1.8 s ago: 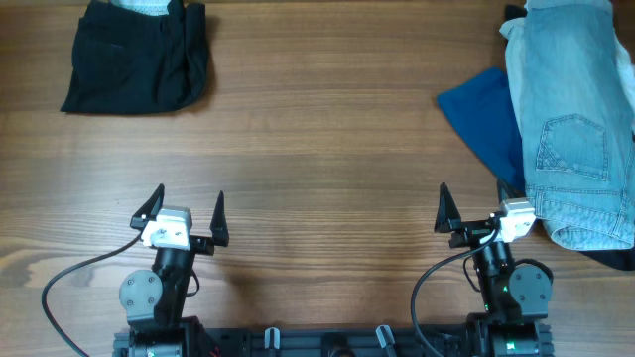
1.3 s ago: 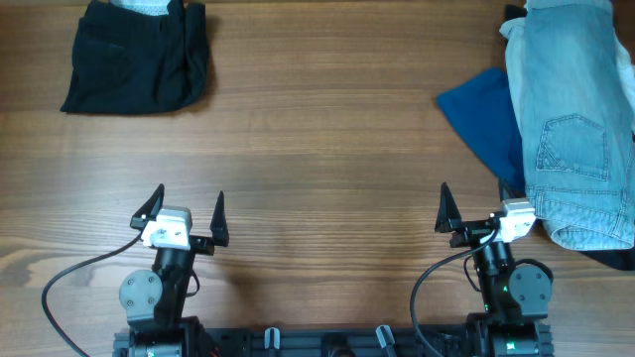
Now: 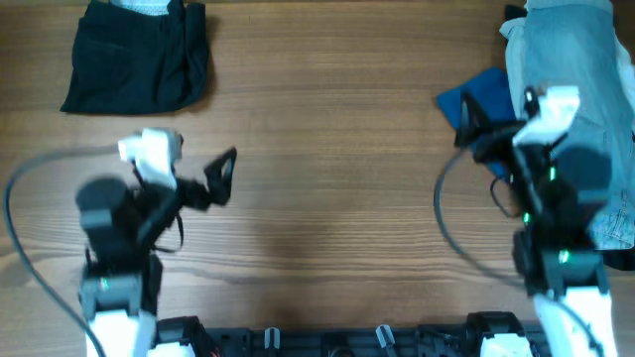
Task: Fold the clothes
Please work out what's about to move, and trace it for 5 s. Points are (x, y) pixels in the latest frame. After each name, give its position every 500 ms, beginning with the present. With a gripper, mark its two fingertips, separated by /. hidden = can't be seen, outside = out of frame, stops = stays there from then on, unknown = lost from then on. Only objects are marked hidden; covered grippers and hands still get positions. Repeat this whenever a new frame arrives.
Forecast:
light blue denim shorts: (577, 127) (577, 127) (577, 127) (577, 127) (577, 127) (577, 127) (561, 123) (485, 121) (379, 120) (363, 125) (347, 131)
robot's left gripper: (185, 138)/(234, 151) (203, 116)/(243, 110) (204, 108)/(244, 102) (207, 105)/(246, 100) (220, 108)/(259, 104) (221, 110)/(259, 106) (221, 110)/(259, 106) (169, 97)/(209, 86) (123, 119)/(161, 97) (138, 112)/(180, 96) (238, 57)/(280, 62)
robot's right gripper: (464, 93)/(526, 91) (444, 85)/(495, 81) (498, 121)/(543, 137) (521, 136)/(562, 152) (519, 154)/(542, 162) (540, 162)/(541, 163) (529, 131)/(529, 131) (411, 94)/(411, 94) (273, 162)/(279, 158) (307, 132)/(344, 117) (371, 100)/(411, 93)

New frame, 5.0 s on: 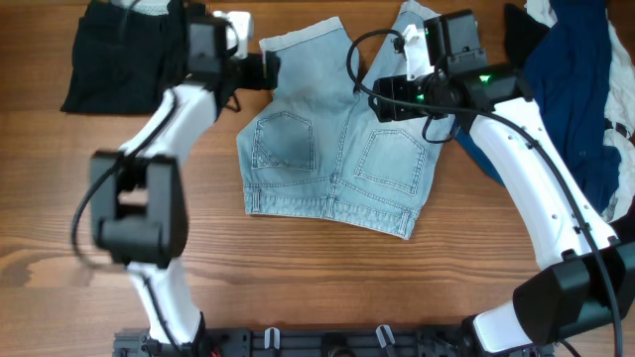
light blue denim shorts: (347, 131) (347, 131) (347, 130) (343, 122) (342, 120) (342, 120) (342, 121) (331, 121) (309, 121) (286, 120) (286, 120)
robot's left gripper: (238, 57)/(280, 62) (249, 49)/(286, 53) (269, 51)/(278, 52) outside (193, 11)/(239, 15) (222, 82)/(270, 87) (249, 175)/(287, 171) (244, 199)/(284, 189) (148, 153)/(193, 145) (250, 175)/(295, 177) (286, 209)/(328, 221)
robot's right gripper: (371, 100)/(411, 93) (371, 91)/(409, 84) (372, 90)/(409, 83) (372, 90)/(409, 83) (384, 101)/(422, 98) (394, 187)/(426, 189) (381, 167)/(414, 169) (382, 143)/(415, 144) (390, 112)/(424, 114) (393, 99)/(422, 104) (400, 91)/(427, 97)

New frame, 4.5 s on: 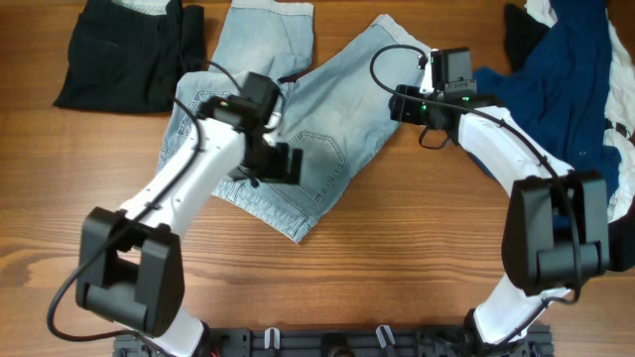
light blue denim shorts: (286, 120) (286, 120) (289, 123) (293, 136) (308, 151) (305, 154) (303, 145) (298, 145) stops
robot's left gripper: (250, 175)/(295, 177) (286, 209)/(328, 221) (314, 221)/(314, 221) (288, 213)/(289, 213) (303, 251)/(303, 251) (302, 249)/(303, 249) (259, 217)/(259, 216) (230, 203)/(230, 203) (189, 208)/(232, 180) (195, 190)/(240, 167) (205, 186)/(250, 167)
robot's right gripper: (393, 99)/(422, 104) (400, 91)/(427, 97) (399, 97)/(423, 103) (424, 118)/(424, 118) (466, 134)/(466, 134) (442, 70)/(442, 70) (373, 46)/(373, 46) (352, 45)/(352, 44) (298, 48)/(338, 34) (385, 24)/(430, 18) (338, 78)/(375, 66)

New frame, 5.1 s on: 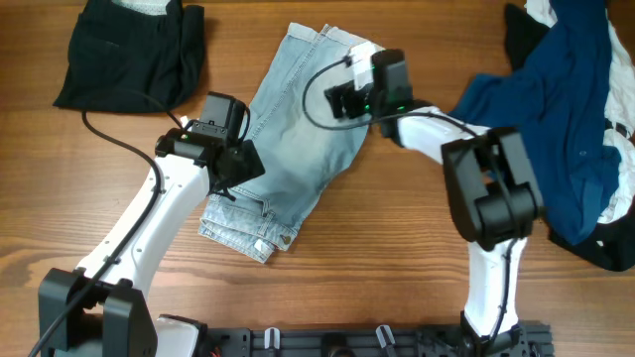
light blue denim shorts: (297, 143) (318, 151) (340, 159) (362, 167) (362, 167) (362, 167) (362, 167) (362, 167) (362, 165) (361, 162) (358, 158)
robot's left gripper: (203, 185)/(249, 166) (206, 181)/(251, 162) (213, 191)/(257, 172) (229, 178)/(265, 174) (234, 164)/(256, 162) (221, 171)/(262, 168) (246, 172)/(246, 172) (247, 167)/(247, 167) (247, 166)/(248, 166) (248, 166)/(248, 166) (239, 159)/(239, 159)
robot's right gripper: (328, 88)/(363, 73) (371, 126)/(413, 124) (417, 150)/(457, 169) (431, 80)/(476, 88) (433, 72)/(477, 78) (430, 74)/(473, 80) (431, 59)/(467, 65) (433, 87)/(466, 92) (452, 97)/(455, 98) (464, 78)/(466, 79) (457, 43)/(459, 43)

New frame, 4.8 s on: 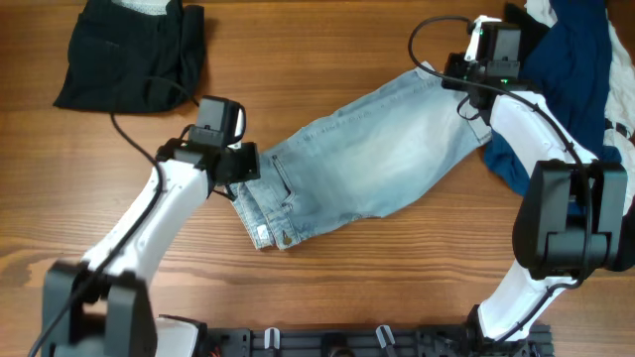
light blue denim shorts: (360, 159) (356, 157) (351, 155) (351, 154) (351, 152) (341, 149) (330, 147) (320, 139) (311, 131) (302, 124) (301, 124)
robot's left gripper: (244, 163)/(245, 163) (232, 168)/(232, 168) (203, 188)/(247, 171) (220, 221)/(261, 199) (244, 211)/(252, 205) (190, 171)/(220, 159) (180, 146)/(216, 140) (253, 205)/(253, 205) (257, 172)/(257, 172) (182, 140)/(186, 138) (174, 137)/(223, 124)
robot's right gripper: (460, 57)/(461, 57) (430, 50)/(432, 50) (398, 49)/(440, 49) (405, 39)/(452, 36) (401, 45)/(448, 42) (400, 66)/(444, 68) (400, 95)/(444, 97) (400, 91)/(444, 94) (400, 92)/(444, 95) (400, 99)/(443, 102) (395, 99)/(395, 99)

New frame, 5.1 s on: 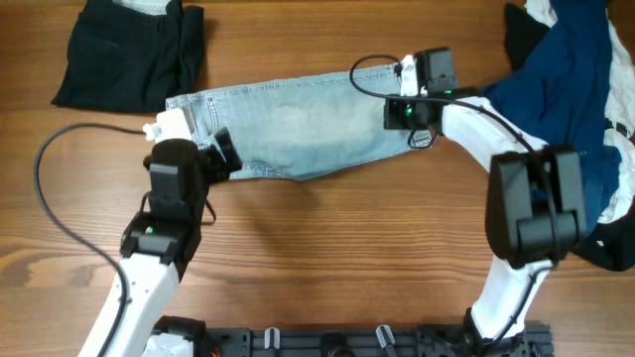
light blue denim shorts: (301, 124) (313, 136) (316, 138) (316, 138) (316, 138) (316, 138) (326, 141) (333, 144) (309, 138) (285, 131) (308, 129)
robot's left gripper: (176, 146)/(225, 132) (185, 174)/(231, 157) (194, 132)/(240, 119) (199, 68)/(247, 59) (160, 106)/(206, 98) (179, 133)/(216, 133) (206, 133)/(227, 133) (220, 154)/(222, 153) (186, 114)/(188, 114) (174, 98)/(176, 98) (273, 93)/(275, 93)
robot's right gripper: (387, 112)/(387, 112) (401, 145)/(404, 146) (394, 115)/(423, 119) outside (398, 60)/(448, 58) (387, 93)/(432, 93) (387, 93)/(432, 93) (407, 89)/(417, 90) (387, 120)/(387, 120) (374, 139)/(374, 139) (373, 136)/(374, 136)

